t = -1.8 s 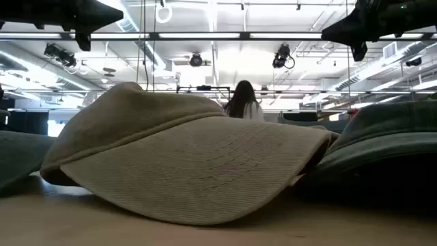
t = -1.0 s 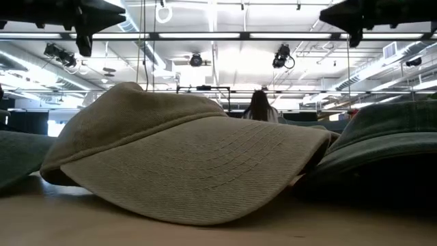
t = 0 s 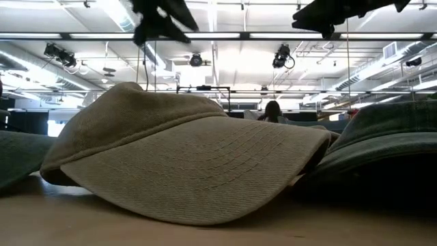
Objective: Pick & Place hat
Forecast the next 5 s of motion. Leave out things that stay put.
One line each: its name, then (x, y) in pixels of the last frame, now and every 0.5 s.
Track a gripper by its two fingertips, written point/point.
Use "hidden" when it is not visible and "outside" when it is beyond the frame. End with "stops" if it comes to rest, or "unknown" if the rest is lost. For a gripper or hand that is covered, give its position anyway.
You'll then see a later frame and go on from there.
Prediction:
robot's left gripper: (192, 46)/(199, 34) (196, 130)/(210, 122) (200, 141)/(207, 139) (207, 61)/(207, 61) (151, 43)/(151, 43) (149, 88)/(150, 88) (142, 109)/(144, 109) (149, 103)/(158, 103) (159, 42)/(168, 39) (55, 13)/(78, 10) outside
robot's right gripper: (293, 19)/(293, 26) (297, 25)/(295, 33) (300, 29)/(297, 36) stops

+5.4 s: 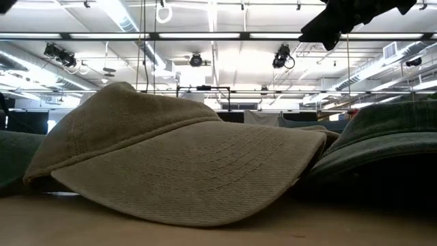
tan baseball cap: (178, 156) (189, 154) (200, 152) stops
dark green baseball cap: (11, 161) (20, 164) (26, 165) (26, 165) (26, 165) (32, 156) (72, 78) (109, 16) (131, 56) (125, 103) (127, 115)
robot's left gripper: outside outside outside outside outside outside outside (131, 1)/(131, 1) (138, 47)/(138, 47) (134, 94)/(133, 94) (141, 108)/(139, 109)

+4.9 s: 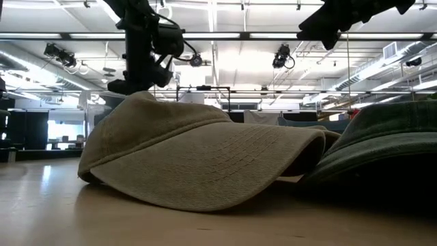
tan baseball cap: (199, 152) (199, 152) (199, 152) (199, 152) (199, 152) (197, 152) (192, 152) stops
dark green baseball cap: (389, 154) (389, 154) (389, 154) (389, 154) (389, 154) (388, 155) (387, 155) (361, 115) (305, 35) (277, 38) (266, 36)
robot's left gripper: (141, 107)/(139, 108) (139, 100)/(135, 105) (175, 51)/(180, 50) (180, 28)/(185, 21) (178, 21)/(183, 13) (178, 20)/(184, 13) (178, 20)/(184, 13) (178, 19)/(182, 10) outside (251, 6)/outside (252, 4)/outside
robot's right gripper: (299, 28)/(297, 36) (300, 28)/(297, 36) (300, 27)/(298, 35) (317, 2)/(308, 15) outside/(358, 22) outside/(425, 120) outside/(431, 150) outside (302, 7)/(302, 7) (265, 8)/(265, 8) (270, 12)/(270, 12)

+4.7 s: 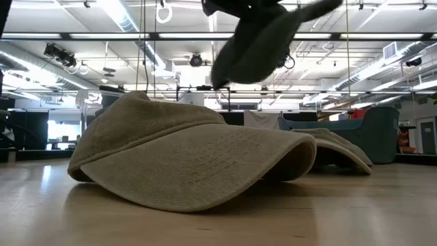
dark green baseball cap: (266, 40) (266, 33) (256, 27) (241, 22) (219, 24) (182, 37) (145, 49) (135, 85) (132, 106) (132, 111) (130, 111)
robot's left gripper: (252, 18)/(255, 5) (253, 5)/outside (255, 3)/outside (253, 4)/outside (248, 6)/(248, 5) (207, 13)/(208, 12) (162, 46)/(162, 46) (148, 79)/(148, 79) (146, 111)/(148, 111) (154, 91)/(165, 91) (167, 47)/(180, 45)
robot's right gripper: (264, 6)/(264, 6) (270, 7)/(270, 7) outside outside outside outside (298, 4)/(298, 3) (302, 13)/(302, 11) (302, 14)/(302, 12) (302, 14)/(301, 13) (305, 13)/(303, 15)

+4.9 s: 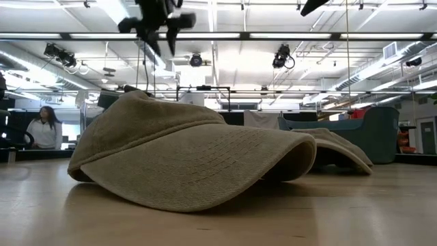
tan baseball cap: (322, 152) (323, 153) (324, 154) (324, 154) (312, 142) (280, 98) (307, 87) (333, 77) (324, 95) (315, 114) (317, 108)
teal plastic basket: (339, 137) (339, 137) (339, 137) (339, 137) (339, 137) (339, 137) (339, 137) (339, 137) (334, 137) (329, 137) (330, 137)
robot's left gripper: (161, 55)/(173, 55) (179, 24)/(191, 18) (179, 17)/(191, 8) stops
robot's right gripper: (304, 14)/(303, 15) (308, 32)/(301, 40) (303, 128)/(296, 128) (302, 152)/(300, 153) (295, 136)/(295, 136) (266, 71)/(266, 71) (287, 48)/(287, 48) (316, 72)/(317, 72) (306, 115)/(307, 115) (305, 105)/(306, 105) (313, 96)/(314, 96)

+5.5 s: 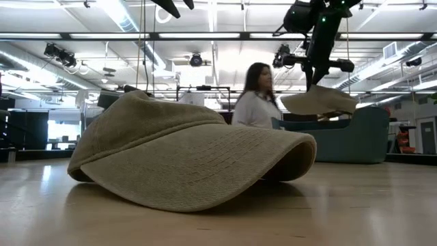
tan baseball cap: (190, 152) (190, 152) (190, 152) (190, 152) (190, 152) (190, 152) (190, 152) (189, 151) (222, 120) (265, 82) (268, 55)
tan baseball cap: (318, 102) (315, 122) (314, 131) hidden hidden hidden hidden hidden hidden hidden hidden
robot's left gripper: (179, 17)/(192, 9) (182, 15)/(194, 6) (182, 15)/(194, 7) (182, 16)/(194, 5) outside (152, 32)/(162, 11) (151, 116)/(163, 101) (156, 138)/(161, 134) (215, 58)/(215, 58) (248, 54)/(248, 54) (246, 32)/(246, 32)
robot's right gripper: (308, 90)/(308, 90) (308, 110)/(308, 110) (301, 113)/(306, 114) (276, 77)/(284, 82) (271, 29)/(273, 38) (272, 7)/(271, 18) outside/(272, 18) outside/(272, 19) outside/(275, 5) (288, 6)/(262, 24) (284, 39)/(261, 49)

